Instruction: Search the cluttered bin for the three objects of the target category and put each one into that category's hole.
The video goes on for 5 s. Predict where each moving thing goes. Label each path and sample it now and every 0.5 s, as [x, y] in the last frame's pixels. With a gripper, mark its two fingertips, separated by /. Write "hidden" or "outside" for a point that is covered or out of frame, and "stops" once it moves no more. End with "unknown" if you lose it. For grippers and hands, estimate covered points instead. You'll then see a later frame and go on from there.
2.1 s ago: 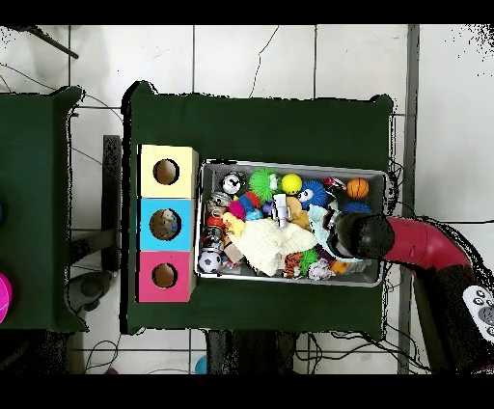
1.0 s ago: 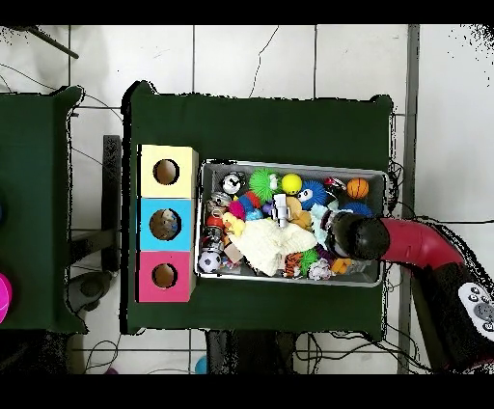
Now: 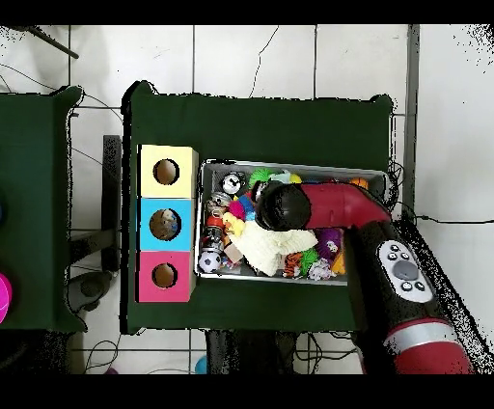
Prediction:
light blue cloth: [282, 194] [264, 192] [259, 191] [259, 191] [271, 194] [279, 197] stops
gripper: [274, 192]/[274, 192] [243, 184]/[243, 184] [234, 192]/[248, 195] [237, 192]/[251, 196] [266, 190]/[280, 195] [296, 196]/[309, 203] [305, 200]/[318, 208] [301, 199]/[314, 206] [307, 208]/[320, 215] [328, 217]/[341, 224] [341, 215]/[354, 221]

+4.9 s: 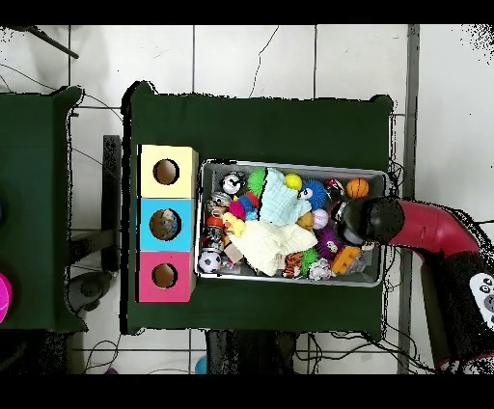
light blue cloth: [282, 199] [282, 199] [282, 199] [282, 199] [282, 199] [282, 199] [282, 199] [280, 199] [275, 198] [265, 197] [258, 195]
blue spiky ball: hidden [357, 218] [357, 219] [357, 221] [357, 221] [354, 218] [342, 213] [324, 209] [307, 207] [294, 207] [285, 205]
gripper: [340, 214]/[353, 221] [345, 219]/[358, 225] [347, 224]/[359, 230] [354, 230]/[354, 230] [355, 230]/[355, 230] [350, 226]/[350, 226] [340, 221]/[340, 221] [321, 218]/[321, 218] [303, 217]/[303, 217] [290, 217]/[290, 217] [279, 214]/[279, 214]

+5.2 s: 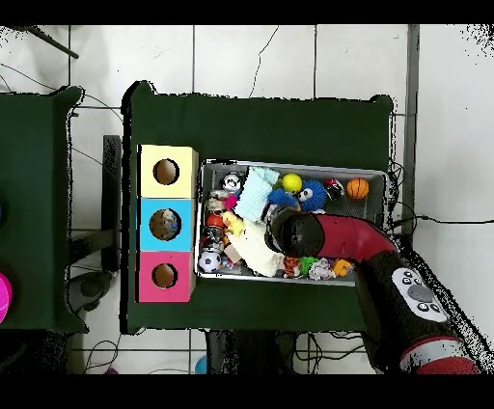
blue spiky ball: [283, 204] [268, 219] [247, 240] [243, 244] [251, 243] [253, 239] stops
gripper: [277, 212]/[277, 212] [262, 227]/[262, 227] [242, 250]/[245, 252] [232, 252]/[245, 257] [244, 251]/[257, 256] [260, 254]/[273, 261] [274, 263]/[287, 271] [284, 255]/[297, 264] [296, 256]/[309, 264] [306, 265]/[319, 272] [330, 274]/[342, 282]

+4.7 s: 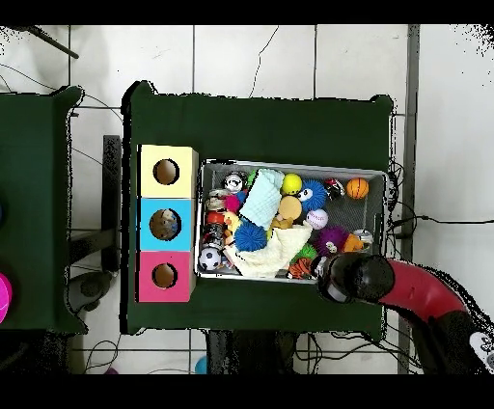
crumpled paper ball: [323, 268] [331, 270] [332, 270] [331, 269] [329, 266] [320, 253] [308, 241] [305, 229] [317, 211] [313, 180] [305, 171]
gripper: [315, 269]/[327, 276] [338, 273]/[350, 282] [341, 271]/[353, 279] [342, 271]/[342, 271] [340, 269]/[340, 269] [330, 255]/[330, 255] [316, 242]/[316, 242] [318, 233]/[318, 233] [336, 211]/[336, 211] [330, 178]/[330, 178] [317, 170]/[322, 173]

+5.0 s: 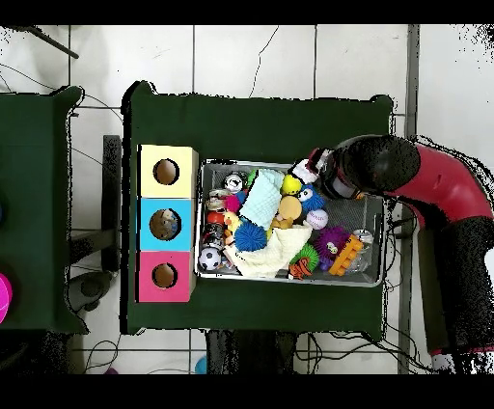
crumpled paper ball: [304, 171] [300, 198] stops
gripper: [318, 170]/[321, 173] [316, 169]/[329, 178] [321, 167]/[335, 176] [343, 183]/[355, 192] [359, 205]/[371, 214] [346, 220]/[358, 228] [329, 235]/[342, 241] [324, 249]/[336, 255] [339, 263]/[352, 269] [348, 274]/[361, 280] [342, 270]/[355, 275]

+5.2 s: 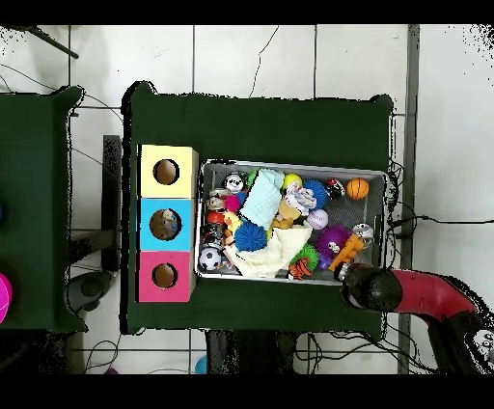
orange toy brick: [347, 252] [348, 254] [350, 248] [350, 247] [351, 247] [351, 246] [352, 244] [350, 242] [348, 238] [345, 233] [343, 225]
shiny silver tin: [363, 234] [363, 232] [361, 219] [360, 218] [360, 218] [360, 217] [359, 216] [360, 214] [360, 212] [358, 208] [351, 201]
purple spiky toy: [332, 242] [332, 242] [332, 240] [332, 240] [332, 240] [332, 240] [332, 240] [331, 238] [329, 236] [325, 232] [323, 229]
gripper: [342, 269]/[355, 275] [342, 270]/[356, 275] [348, 267]/[348, 267] [349, 266]/[349, 266] [349, 266]/[349, 266] [349, 266]/[349, 266] [349, 265]/[349, 265] [349, 264]/[349, 264] [350, 262]/[350, 262] [347, 251]/[359, 256] [348, 235]/[360, 242]

